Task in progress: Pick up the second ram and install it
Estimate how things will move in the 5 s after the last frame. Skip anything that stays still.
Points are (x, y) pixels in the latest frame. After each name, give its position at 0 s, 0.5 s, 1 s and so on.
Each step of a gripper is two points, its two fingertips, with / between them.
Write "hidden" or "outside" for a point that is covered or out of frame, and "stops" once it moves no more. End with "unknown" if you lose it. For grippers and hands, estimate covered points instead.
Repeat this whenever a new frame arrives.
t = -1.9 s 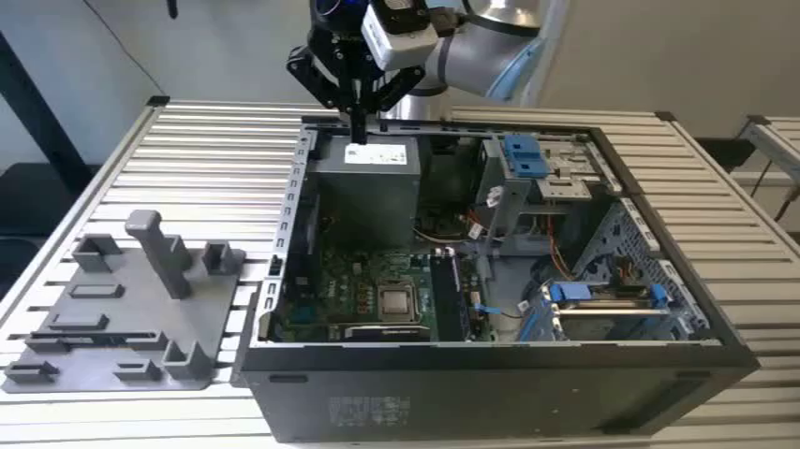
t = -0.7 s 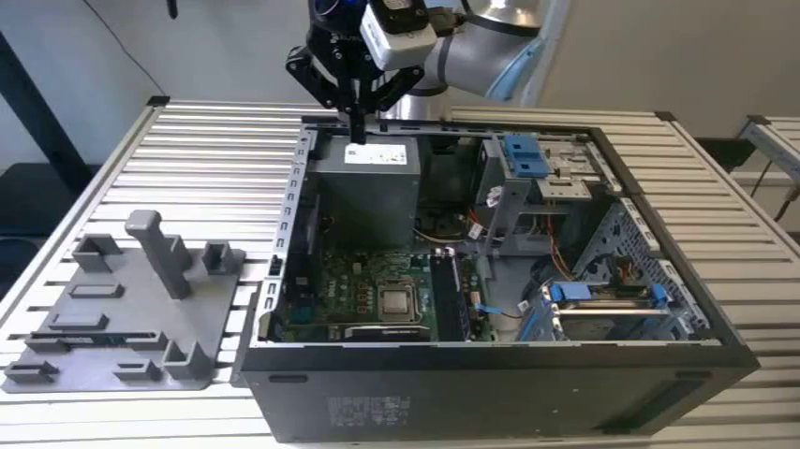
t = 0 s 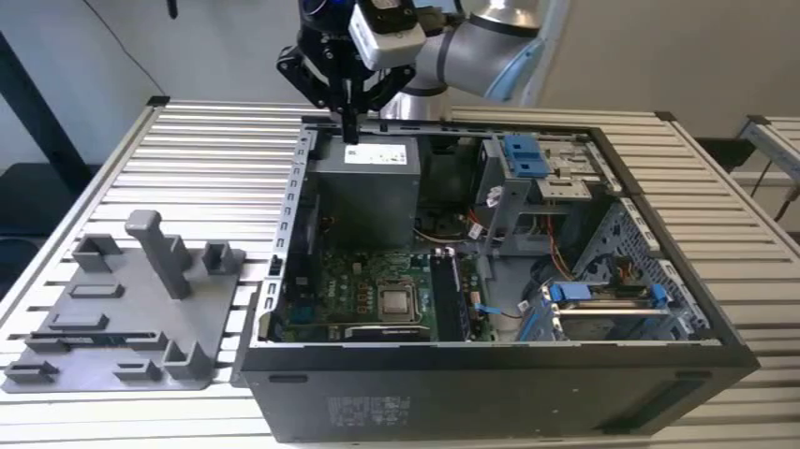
gripper: (349, 139)/(349, 139) (341, 139)/(340, 139) (331, 139)/(330, 139) (319, 139)/(319, 139) (308, 139)/(308, 139) (297, 139)/(297, 139) (286, 139)/(285, 139) (274, 139)/(274, 139) (263, 139)/(262, 139) (251, 139)/(250, 139) (238, 139)/(237, 139)

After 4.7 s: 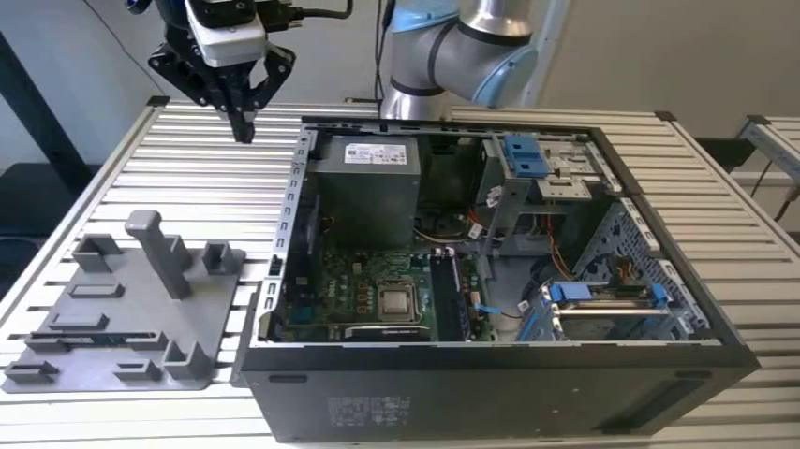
gripper: (246, 139)/(245, 139) (232, 139)/(232, 139) (219, 139)/(218, 139) (203, 139)/(202, 139) (187, 139)/(186, 139) (171, 139)/(170, 139) (155, 139)/(154, 139) (136, 139)/(135, 139) (116, 139)/(115, 139) (96, 139)/(95, 139) (85, 139)/(84, 139)

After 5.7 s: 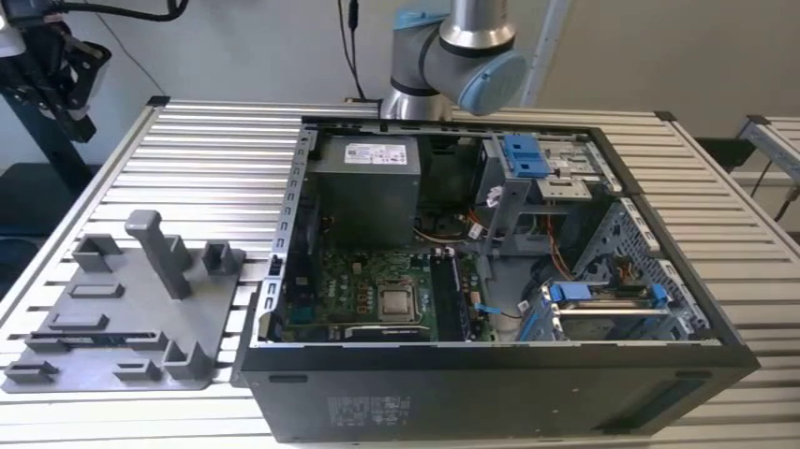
gripper: (83, 141)/(82, 141) (75, 152)/(75, 152) (65, 165)/(65, 165) (57, 179)/(56, 179) (44, 197)/(44, 197) (30, 216)/(29, 216) (18, 234)/(18, 234) stops

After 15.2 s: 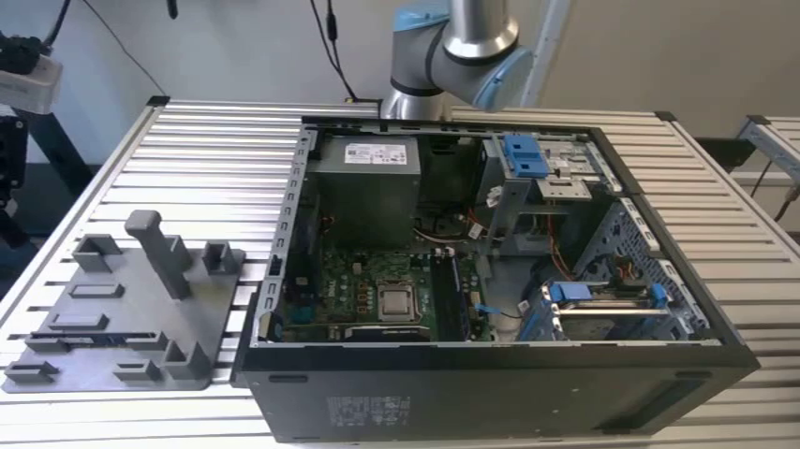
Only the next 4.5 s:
gripper: (17, 248)/(16, 248) (32, 244)/(31, 245) (39, 237)/(39, 237) (39, 234)/(39, 235) (38, 232)/(38, 233) (38, 232)/(38, 233) (38, 232)/(38, 233) (45, 224)/(31, 241) (49, 219)/(25, 246) (49, 217)/(20, 248)

